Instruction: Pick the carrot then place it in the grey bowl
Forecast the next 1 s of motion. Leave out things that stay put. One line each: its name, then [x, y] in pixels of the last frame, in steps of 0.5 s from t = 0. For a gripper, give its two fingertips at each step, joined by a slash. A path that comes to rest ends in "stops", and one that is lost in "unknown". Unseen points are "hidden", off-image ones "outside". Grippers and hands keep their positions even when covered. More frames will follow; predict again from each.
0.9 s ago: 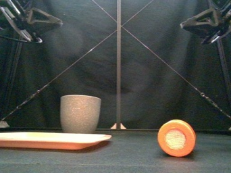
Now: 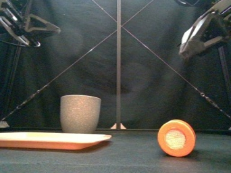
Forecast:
right gripper: [181, 56]/[185, 58] [159, 97]/[192, 83] [157, 127]/[193, 127]

